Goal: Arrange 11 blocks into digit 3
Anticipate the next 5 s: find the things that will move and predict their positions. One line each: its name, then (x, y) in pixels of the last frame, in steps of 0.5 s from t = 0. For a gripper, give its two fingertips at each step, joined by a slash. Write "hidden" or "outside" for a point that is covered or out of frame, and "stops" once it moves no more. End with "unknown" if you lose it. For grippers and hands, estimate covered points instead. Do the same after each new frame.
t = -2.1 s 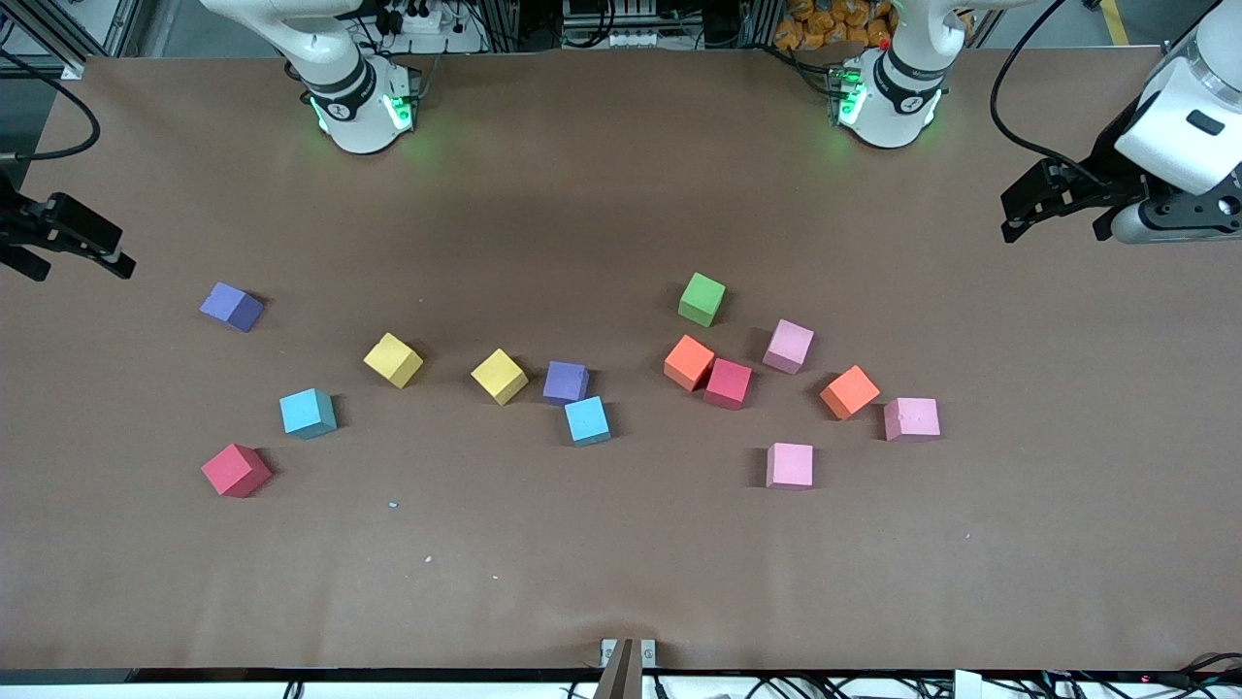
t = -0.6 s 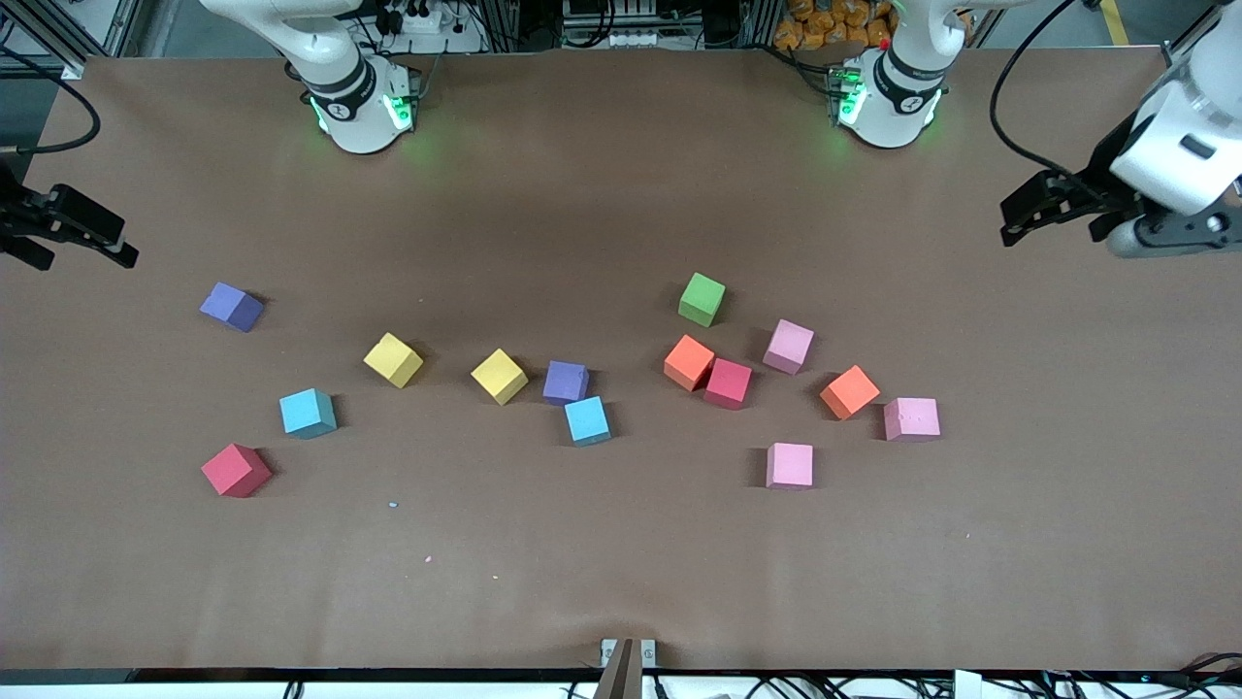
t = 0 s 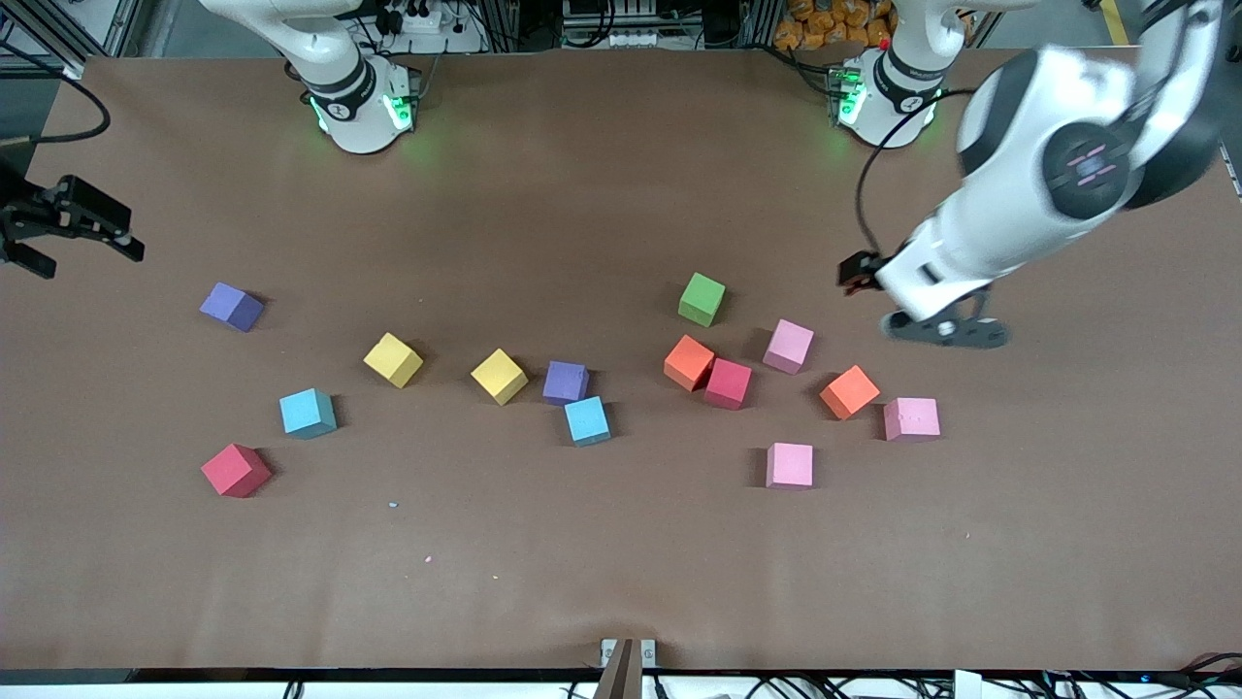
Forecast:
pink block: (788, 346) (788, 346) hidden hidden hidden hidden hidden hidden (607, 217) (586, 212) (596, 225)
robot's left gripper: (850, 292)/(917, 298) (805, 317)/(862, 327) (774, 338)/(824, 353) (764, 333)/(813, 349) (764, 336)/(809, 352) (771, 351)/(799, 360) (725, 321)/(757, 323) (657, 261)/(687, 257) (587, 207)/(615, 206) (575, 209)/(601, 210) (585, 223)/(611, 224)
robot's right gripper: (59, 272)/(140, 255) (21, 291)/(102, 237) (20, 297)/(81, 230) (41, 301)/(78, 229) (87, 318)/(112, 246) (148, 334)/(159, 264) (200, 360)/(200, 295) (250, 396)/(244, 339) (276, 425)/(267, 374) (296, 432)/(287, 384) (306, 427)/(297, 381)

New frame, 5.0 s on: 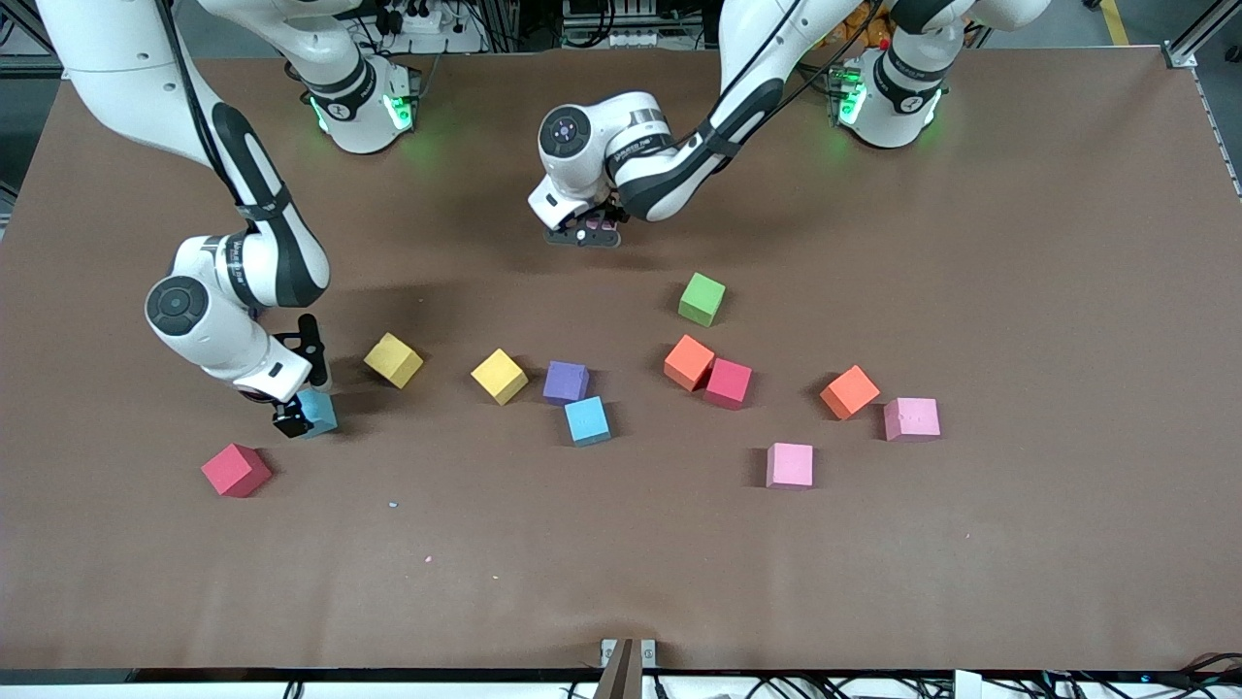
light blue block: (310, 412) (310, 409) (309, 406) (310, 405) (315, 396) (342, 370) (397, 342) (459, 305) (521, 267) (559, 240) (558, 230)
robot's left gripper: (584, 222)/(610, 223) (577, 226)/(621, 227) (590, 245)/(640, 239) (669, 305)/(713, 276) (685, 333)/(710, 290) (691, 329)/(710, 285) stops
robot's right gripper: (306, 427)/(297, 381) (309, 426)/(300, 381) (310, 424)/(302, 386) (308, 423)/(302, 393) (315, 412)/(308, 380) (325, 385)/(319, 349) (389, 359)/(390, 321) (465, 322)/(470, 286) (524, 284)/(531, 250) (554, 252)/(560, 220) (548, 245)/(553, 214)

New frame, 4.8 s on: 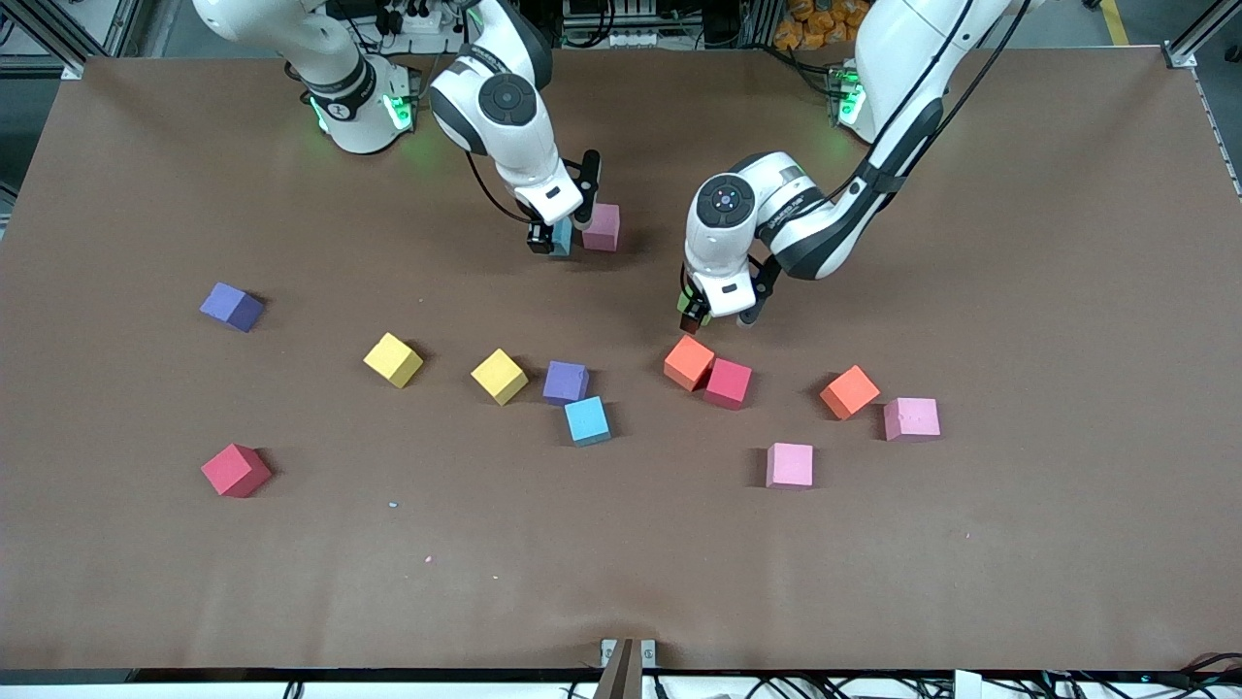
green block: (701, 297) (701, 297) (701, 299) (701, 300) (701, 301) (702, 300) (704, 299) (694, 285) (674, 260) (654, 235) (649, 235)
robot's left gripper: (694, 326)/(715, 285) (702, 328)/(722, 286) (693, 320)/(715, 279) (694, 322)/(717, 282) (695, 317)/(713, 287) (701, 318)/(710, 291) (701, 320)/(703, 291) (719, 315)/(714, 287) (697, 288)/(695, 260) (657, 252)/(659, 226) (651, 251)/(653, 224)
robot's right gripper: (549, 248)/(554, 216) (555, 233)/(559, 202) (562, 229)/(566, 198) (563, 233)/(568, 203) (564, 236)/(569, 206) (567, 239)/(572, 207) (568, 240)/(574, 207) (567, 241)/(573, 203) (545, 246)/(554, 202) (463, 307)/(482, 257) (375, 374)/(410, 326)

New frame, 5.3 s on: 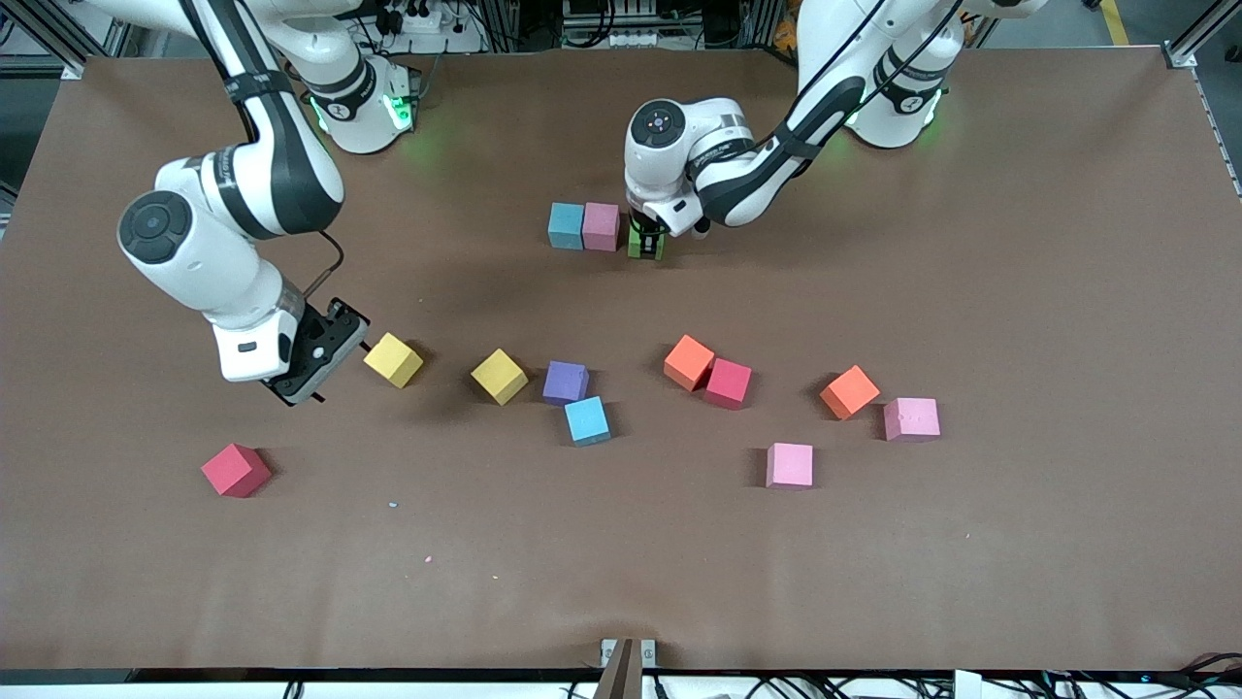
yellow block: (499, 377) (499, 377) (499, 377) (501, 377) (508, 378) (510, 381) (511, 381) (512, 381) (514, 377) (510, 362) (507, 346)
robot's left gripper: (647, 253)/(649, 226) (641, 250)/(643, 223) (637, 252)/(639, 226) (636, 252)/(637, 226) (636, 252)/(637, 225) (635, 251)/(636, 225) (634, 251)/(636, 220) (640, 256)/(641, 214) (637, 256)/(639, 213) (635, 249)/(639, 206) (671, 288)/(670, 242)
robot's right gripper: (321, 397)/(364, 351) (353, 381)/(400, 347) (446, 374)/(489, 341) (481, 375)/(520, 342) (486, 380)/(525, 346) (485, 394)/(523, 358) (486, 394)/(522, 358) (490, 395)/(525, 358) (499, 393)/(527, 364) (492, 399)/(514, 377) (467, 372)/(495, 354)

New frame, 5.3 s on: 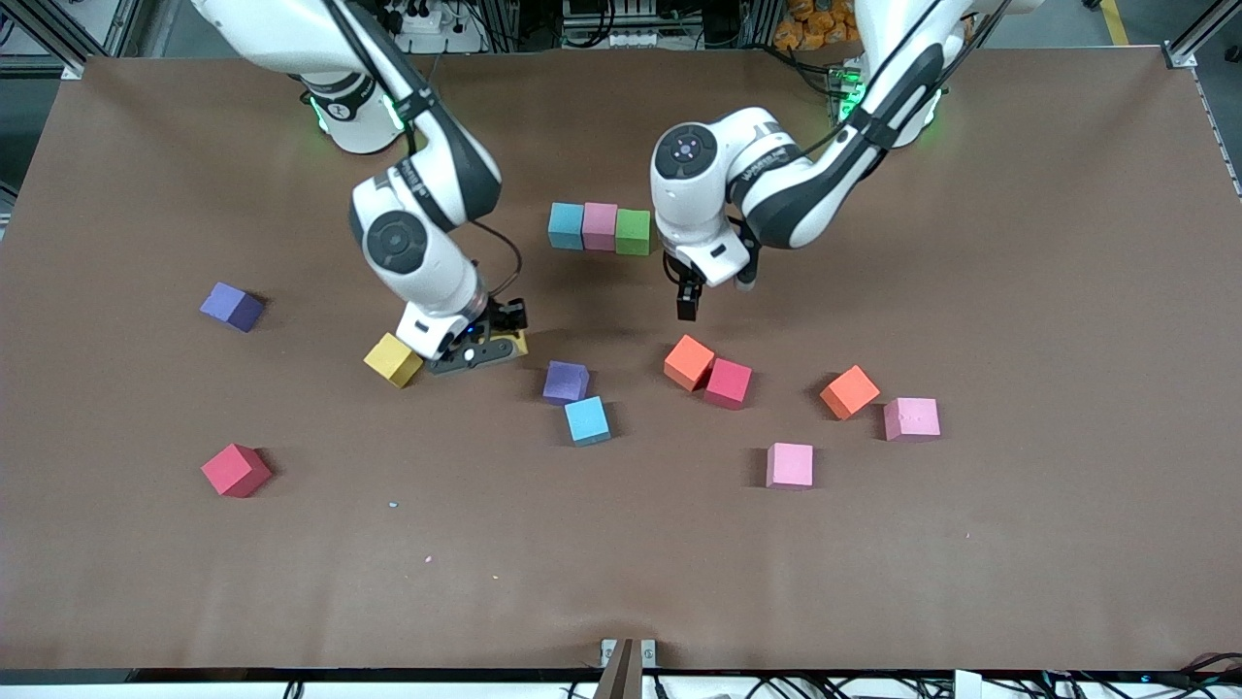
yellow block: (505, 336) (522, 317) (540, 298) (555, 281) (557, 272) (557, 266) stops
orange block: (689, 361) (689, 361) (689, 361) (689, 361) (689, 361) (689, 361) (687, 364) (685, 365) (683, 368) (688, 374) (703, 383)
robot's left gripper: (690, 314)/(696, 267) (674, 336)/(699, 292) (679, 363)/(709, 322) (676, 374)/(704, 334) (677, 383)/(705, 343) (681, 390)/(708, 351) (686, 388)/(707, 359) (688, 387)/(704, 364) (688, 391)/(702, 367) (693, 394)/(704, 368) (715, 402)/(721, 373)
robot's right gripper: (483, 343)/(514, 335) (513, 312)/(543, 311) (529, 292)/(559, 293) (537, 279)/(566, 281) (539, 270)/(567, 271) (540, 265)/(569, 267) (543, 262)/(571, 264) (543, 261)/(571, 263) (544, 259)/(572, 261) (532, 256)/(577, 260) (523, 261)/(569, 268)

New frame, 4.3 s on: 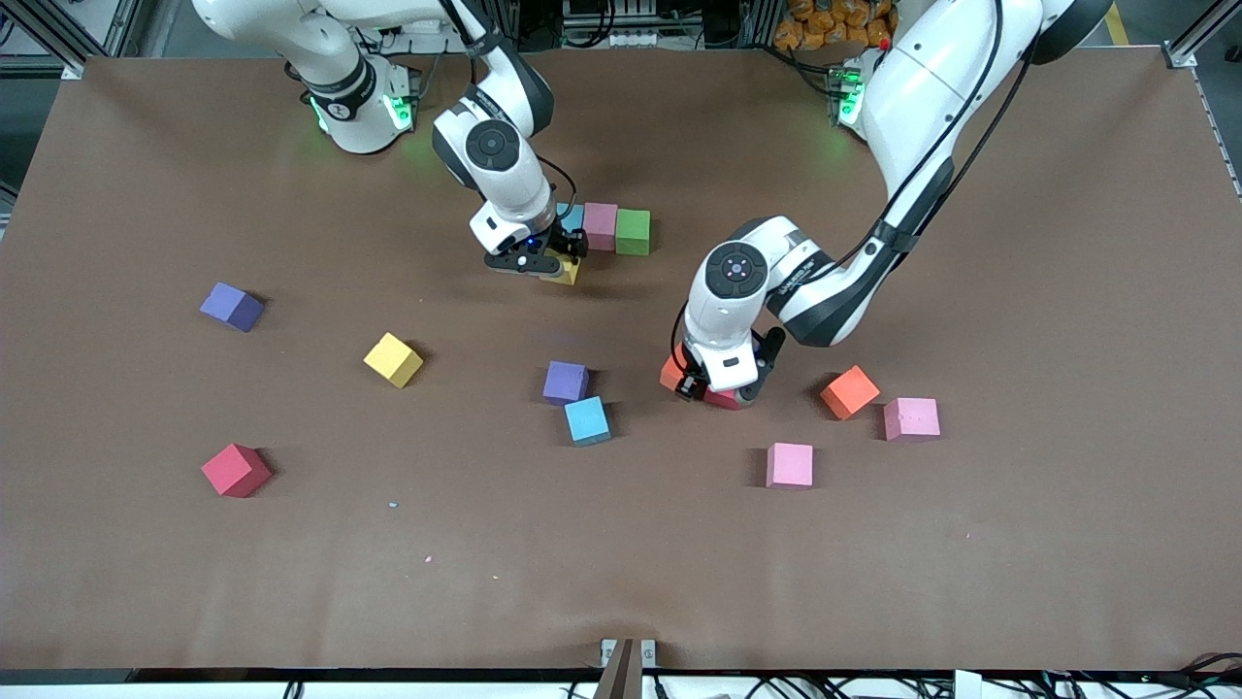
yellow block: (392, 359) (392, 359) (392, 359) (392, 359) (392, 359) (392, 359) (392, 359) (398, 361) (408, 358) (440, 348) (487, 328)
orange block: (683, 371) (698, 380) (713, 389) (734, 400) (749, 406) (751, 402) (749, 398) (747, 394) stops
robot's left gripper: (689, 392)/(702, 367) (706, 398)/(713, 370) (724, 406)/(728, 376) (753, 417)/(753, 386) (767, 429)/(765, 397) (769, 420)/(769, 388) (767, 417)/(768, 386) (765, 416)/(766, 384) stops
robot's right gripper: (538, 257)/(575, 260) (529, 257)/(575, 262) (506, 274)/(554, 284) (426, 317)/(476, 325) (363, 340)/(412, 349) (346, 364)/(391, 378) (352, 367)/(395, 384) (372, 363)/(411, 378) (390, 366)/(414, 375) (423, 357)/(450, 362) (475, 334)/(503, 339)

